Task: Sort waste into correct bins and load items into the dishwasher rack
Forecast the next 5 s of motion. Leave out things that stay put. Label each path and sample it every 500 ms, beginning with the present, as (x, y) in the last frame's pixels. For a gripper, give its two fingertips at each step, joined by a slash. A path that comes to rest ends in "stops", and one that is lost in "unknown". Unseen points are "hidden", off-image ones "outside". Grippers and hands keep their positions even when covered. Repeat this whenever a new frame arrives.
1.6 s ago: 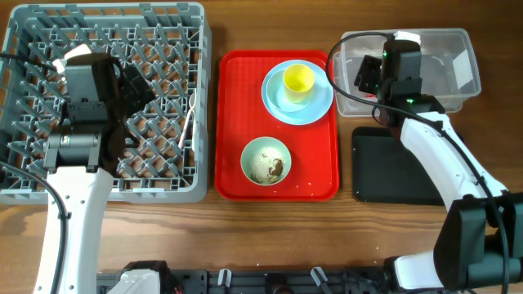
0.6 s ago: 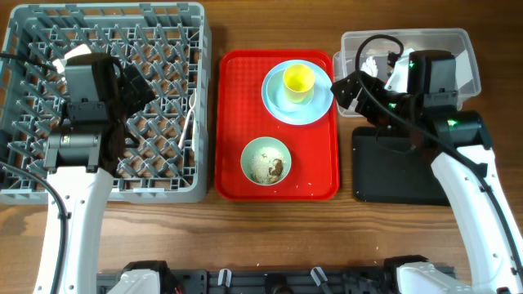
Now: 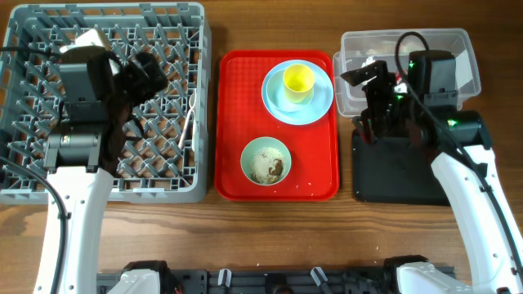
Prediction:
green bowl: (266, 161) (266, 161) (266, 161) (266, 161) (266, 161) (266, 161) (266, 161) (267, 161) (276, 157) (289, 152) (368, 145)
robot's left gripper: (116, 81)/(156, 60) (146, 112)/(182, 93) (146, 112)/(183, 93) (135, 115)/(174, 96) (104, 117)/(147, 97) stops
robot's right gripper: (345, 75)/(352, 116) (356, 74)/(340, 118) (333, 91)/(362, 115) (279, 133)/(309, 126) (228, 195)/(238, 187) (237, 172)/(250, 163) (241, 176)/(252, 168) (246, 177)/(252, 174) (251, 180)/(254, 179) (259, 180)/(260, 179) (347, 136)/(347, 136)

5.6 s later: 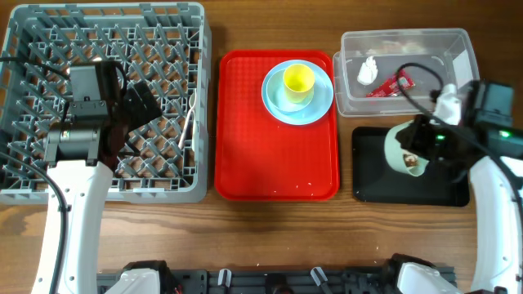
green bowl: (407, 149) (408, 143) (408, 138) (405, 136) (405, 136) (361, 109) (310, 163) (304, 160) stops
rice and food scraps: (413, 159) (411, 164) (409, 168) (406, 168) stops
robot's right gripper: (398, 134)/(398, 134) (396, 132)/(397, 132) (416, 135)/(416, 135) (420, 135)/(419, 135) (422, 132)/(422, 132) (374, 109)/(374, 109) (293, 159)/(293, 159) (268, 165)/(289, 160) (331, 139)/(347, 141) (351, 152)/(359, 153) (349, 151)/(357, 152)

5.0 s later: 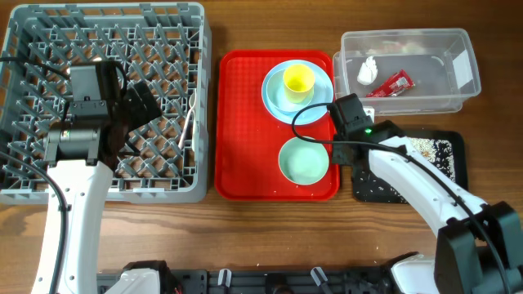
black tray: (410, 166) (409, 166) (409, 166) (403, 166) stops
robot's right gripper: (349, 151)/(357, 152) (348, 149)/(357, 149) (348, 154)/(357, 154) (338, 153)/(345, 153) (337, 155)/(343, 155) (342, 159)/(343, 159) (342, 158)/(342, 158) (340, 158)/(345, 158) (343, 127)/(358, 126) (333, 45)/(386, 42) (332, 46)/(385, 43)

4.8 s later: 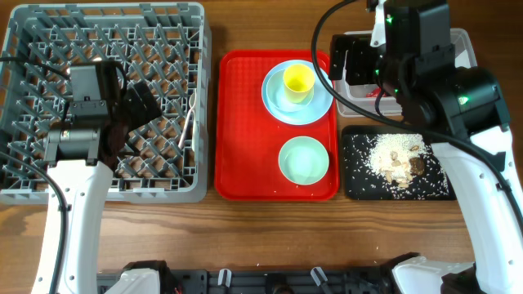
robot's left gripper: (103, 118)/(146, 98) (139, 82)/(170, 65) (286, 62)/(300, 61) (293, 73)/(304, 73) (308, 71)/(321, 73) (304, 81)/(314, 82) (298, 76)/(307, 77) (308, 73)/(323, 77) (315, 82)/(323, 85) (313, 85)/(321, 88) (310, 93)/(316, 95)

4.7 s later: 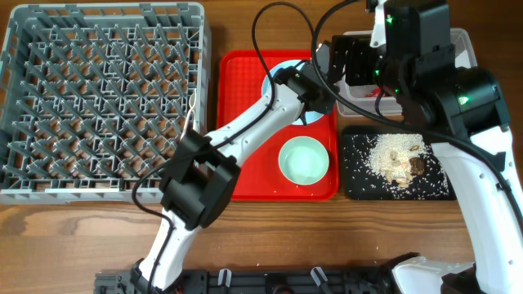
yellow cup: hidden hidden hidden hidden hidden hidden (212, 31) (177, 38) (172, 46) (160, 59) (160, 62)
robot's left gripper: (316, 92)/(324, 96) (303, 88)/(310, 91) (301, 86)/(310, 90) (306, 85)/(315, 89) (305, 94)/(310, 96) (300, 88)/(300, 88) (246, 34)/(246, 34) (171, 29)/(171, 29) (167, 48)/(167, 46) (156, 71)/(160, 59) (125, 37)/(126, 36)

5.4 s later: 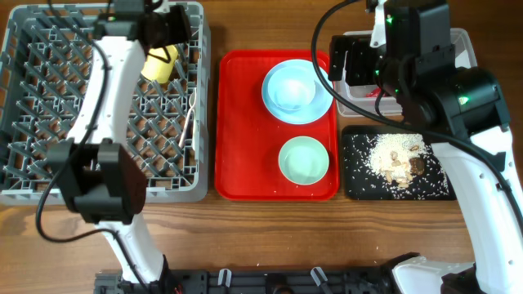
light blue bowl: (292, 88) (292, 88) (292, 88) (292, 88) (292, 88) (292, 88) (291, 88) (246, 63) (184, 27) (190, 29) (181, 37)
robot's left gripper: (183, 27)/(187, 26) (165, 56)/(165, 56) (122, 39)/(135, 34) (204, 44)/(224, 40) (308, 91)/(324, 93) (311, 87)/(320, 89) (311, 95)/(314, 96) (289, 60)/(289, 60) (169, 11)/(169, 11) (189, 22)/(189, 21) (180, 25)/(180, 20)

